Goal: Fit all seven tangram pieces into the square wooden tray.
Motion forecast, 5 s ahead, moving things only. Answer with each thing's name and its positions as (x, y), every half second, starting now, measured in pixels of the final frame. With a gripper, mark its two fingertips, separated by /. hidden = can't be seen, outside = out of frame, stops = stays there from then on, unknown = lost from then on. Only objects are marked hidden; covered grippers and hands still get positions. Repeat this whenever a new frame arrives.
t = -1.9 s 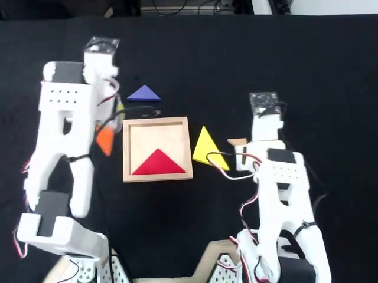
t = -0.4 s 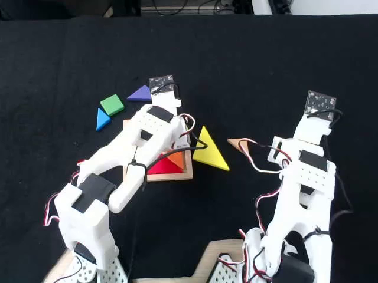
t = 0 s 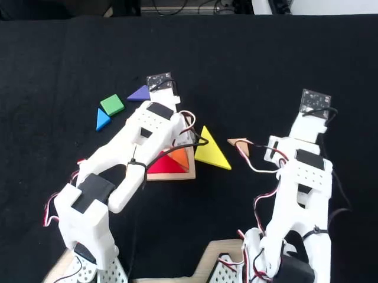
orange parallelogram: (178, 154) (180, 154) (185, 156) (187, 156) (186, 156) (186, 156) (184, 154) (174, 155) (168, 165) stops
square wooden tray: (161, 149) (161, 149) (164, 149) (165, 150) (165, 150) (164, 150) (162, 149) (154, 153) (148, 162) stops
large red triangle: (161, 165) (161, 165) (164, 165) (164, 166) (164, 165) (163, 165) (162, 164) (154, 169) (146, 178) stops
left gripper: (168, 147)/(185, 145) (167, 146)/(188, 141) (176, 148)/(197, 145) (161, 145)/(184, 140) (135, 138)/(159, 132) (114, 133)/(139, 126) (117, 134)/(141, 128) (111, 135)/(135, 127) (90, 129)/(115, 119) (60, 143)/(83, 133) (60, 165)/(80, 154)
right gripper: (289, 158)/(296, 160) (287, 157)/(294, 159) (287, 157)/(294, 159) (281, 156)/(288, 158) (270, 154)/(278, 155) (260, 154)/(269, 153) (256, 154)/(265, 153) (255, 154)/(264, 152) (248, 154)/(258, 151) (220, 162)/(232, 154) (203, 165)/(221, 152)

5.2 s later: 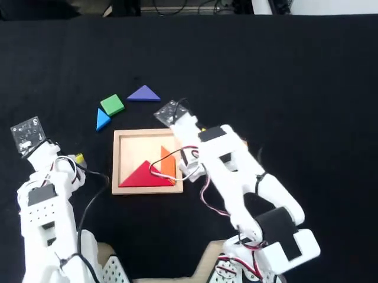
large yellow triangle: (212, 152) hidden (212, 152) (212, 152) (214, 152) (246, 149) (346, 153) (346, 153) (346, 153) (346, 152) (339, 152)
small tan triangle: (240, 144) (240, 144) hidden hidden hidden hidden (261, 119) stops
right gripper: (199, 165)/(219, 149) (197, 158)/(220, 141) (200, 155)/(223, 139) (200, 152)/(223, 139) (201, 153)/(221, 144) (210, 147)/(226, 140) (237, 141)/(248, 136) (341, 150)/(354, 155) (364, 173)/(376, 182) (359, 160)/(370, 170) (347, 145)/(358, 154)

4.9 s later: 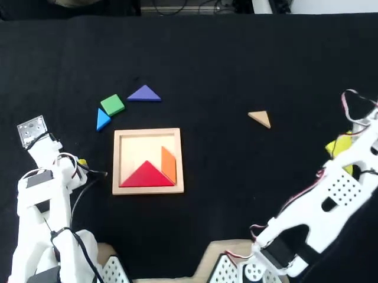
large yellow triangle: (343, 152) (325, 153) (325, 156) (324, 156) (309, 156) (275, 150) (256, 143) (251, 143) (237, 144) (231, 144) (231, 144)
right gripper: (352, 146)/(363, 156) (328, 140)/(340, 148) (351, 143)/(361, 151) (344, 150)/(355, 159) (324, 155)/(335, 161) (286, 150)/(298, 152) (273, 143)/(285, 141) (273, 138)/(285, 137) (249, 133)/(262, 130) (238, 140)/(253, 133) (235, 154)/(253, 143)

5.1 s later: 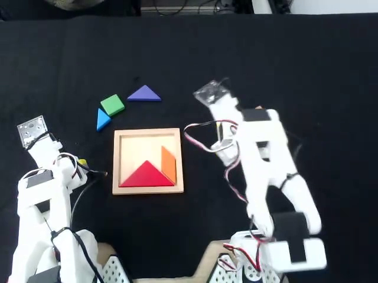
right gripper: (234, 157)/(253, 145) (230, 152)/(249, 139) (226, 147)/(245, 133) (224, 146)/(244, 131) (225, 146)/(243, 133) (223, 144)/(242, 132) (218, 142)/(243, 130) (222, 143)/(242, 131) (222, 146)/(240, 134) (220, 147)/(238, 135) (217, 149)/(236, 135)

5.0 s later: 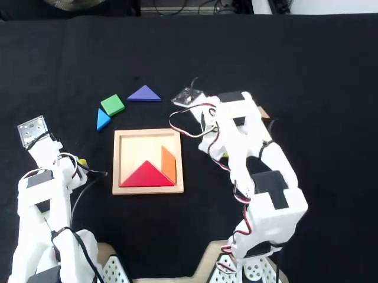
large yellow triangle: (227, 145) (227, 145) (226, 144) (225, 143) (224, 140) (225, 136) (211, 139) (176, 147) (173, 146) (229, 144) (233, 144)
right gripper: (217, 149)/(236, 135) (217, 149)/(236, 135) (216, 147)/(235, 134) (215, 146)/(232, 134) (214, 142)/(230, 131) (215, 136)/(231, 126) (202, 140)/(217, 129) (167, 150)/(181, 137) (164, 150)/(178, 137) (220, 143)/(236, 133) (222, 144)/(239, 133)

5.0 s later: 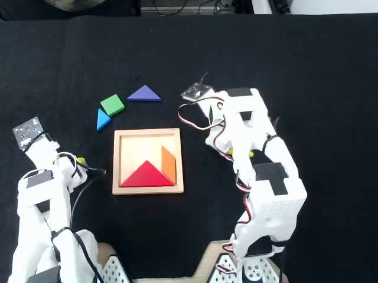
large yellow triangle: (233, 144) (231, 144) (229, 145) (228, 149) (229, 152) (226, 154) (225, 162) (225, 162) hidden (213, 160) (209, 159)
right gripper: (222, 144)/(239, 133) (220, 145)/(238, 134) (218, 146)/(237, 134) (216, 149)/(234, 138) (217, 150)/(235, 139) (214, 154)/(234, 144) (219, 164)/(239, 153) (219, 165)/(239, 154) (220, 167)/(240, 157) (220, 166)/(240, 156) (222, 156)/(242, 145)

